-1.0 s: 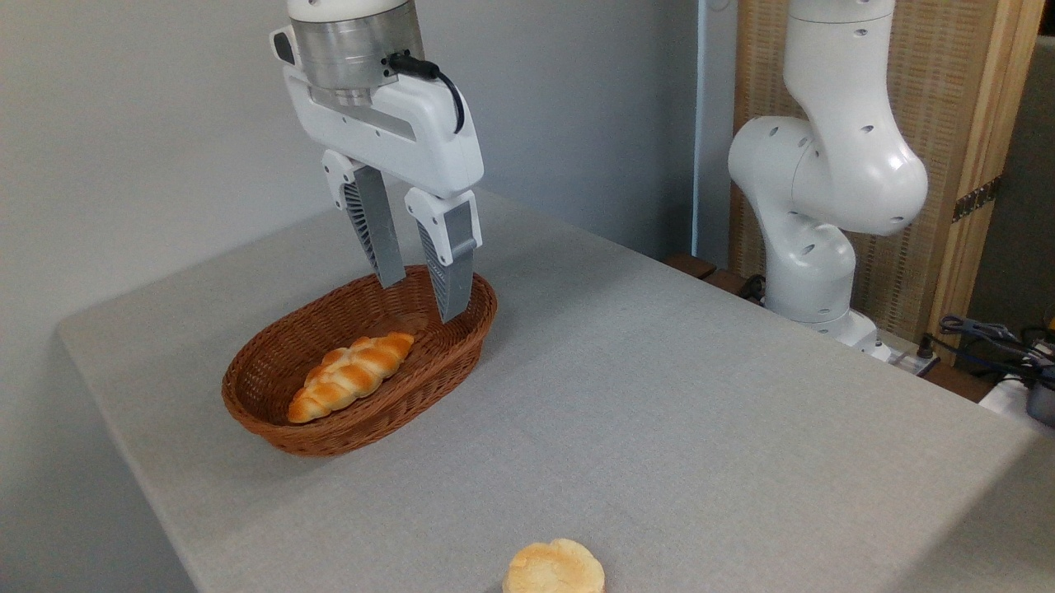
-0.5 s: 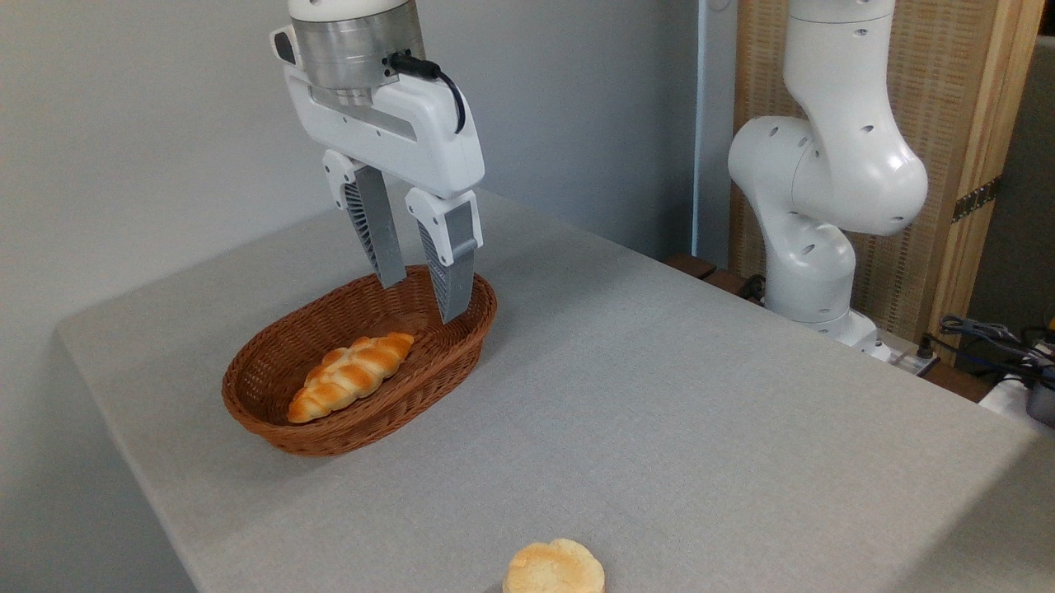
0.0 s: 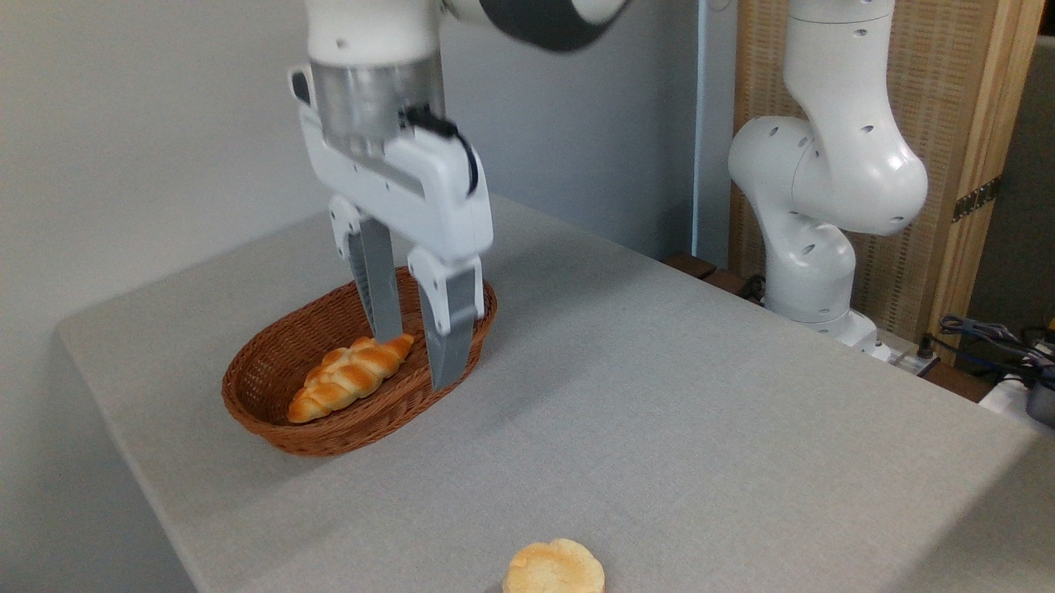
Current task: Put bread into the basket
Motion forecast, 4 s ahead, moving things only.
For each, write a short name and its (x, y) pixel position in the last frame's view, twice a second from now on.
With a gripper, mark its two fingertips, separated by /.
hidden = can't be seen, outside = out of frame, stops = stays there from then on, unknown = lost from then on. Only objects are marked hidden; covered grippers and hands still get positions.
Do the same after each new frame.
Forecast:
round bread bun: (554, 577) (554, 577) (550, 573) (546, 569) (515, 499) (443, 328) (403, 271) (386, 289) (373, 303)
white robot gripper with gray fingers: (387, 341)/(442, 389) (493, 509)/(542, 578) (499, 533)/(540, 584) (506, 557)/(537, 590) (483, 503)/(508, 523) (416, 331)/(437, 348) (391, 264)/(420, 287) (393, 268)/(437, 303) (396, 272)/(452, 315)

